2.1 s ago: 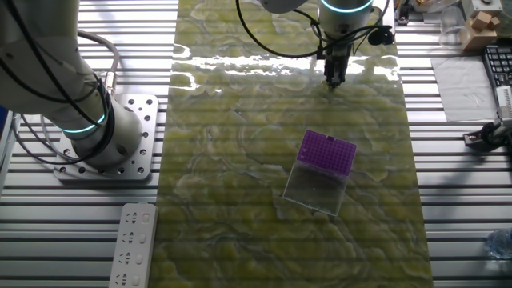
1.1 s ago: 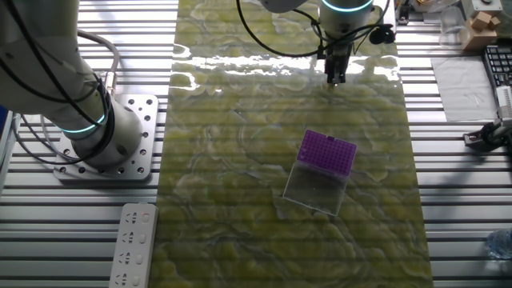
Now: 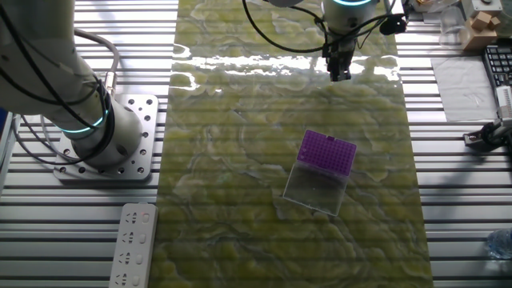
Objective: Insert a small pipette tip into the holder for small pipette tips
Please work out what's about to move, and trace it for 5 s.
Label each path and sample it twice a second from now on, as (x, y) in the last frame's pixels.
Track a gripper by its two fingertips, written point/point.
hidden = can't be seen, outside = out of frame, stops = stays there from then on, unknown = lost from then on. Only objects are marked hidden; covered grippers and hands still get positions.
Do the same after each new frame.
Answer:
small clear pipette tip: (331, 86) (331, 86) (331, 86) (331, 86) (331, 86) (331, 86) (331, 86) (333, 90) (334, 98) (334, 111) (331, 121)
gripper: (335, 79)/(335, 79) (334, 76)/(335, 82) (331, 77)/(334, 83) (329, 76)/(333, 82) (329, 77)/(333, 82) (329, 78)/(332, 83) (330, 80)/(331, 81) (333, 83)/(334, 84) (337, 93)/(337, 93) (336, 105)/(337, 106) (335, 114)/(336, 114)

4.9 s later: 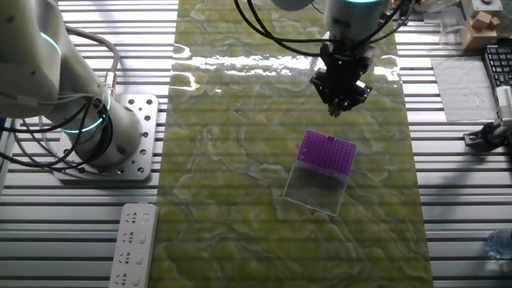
small clear pipette tip: (332, 119) (326, 130) (321, 139) (318, 144) (315, 147) (310, 149) (308, 149) stops
gripper: (335, 114)/(336, 114) (328, 123)/(329, 124) (321, 137)/(322, 137) (321, 139)/(322, 139) (316, 141)/(317, 141) (310, 142)/(311, 143) (309, 144)/(310, 144) stops

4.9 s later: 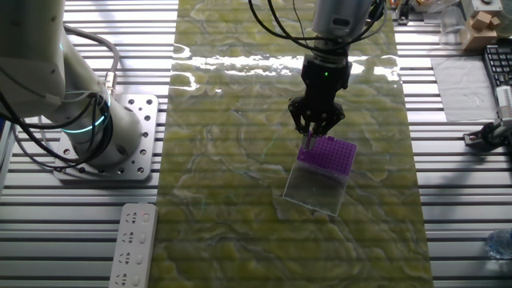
gripper: (307, 147)/(308, 147) (308, 147)/(309, 147) (309, 146)/(310, 146) (309, 146)/(310, 146) (310, 145)/(311, 145) (312, 142)/(313, 143) (312, 142)/(313, 143) (310, 136)/(318, 139) (316, 121)/(317, 122) (314, 95)/(314, 95) (312, 67)/(312, 67)

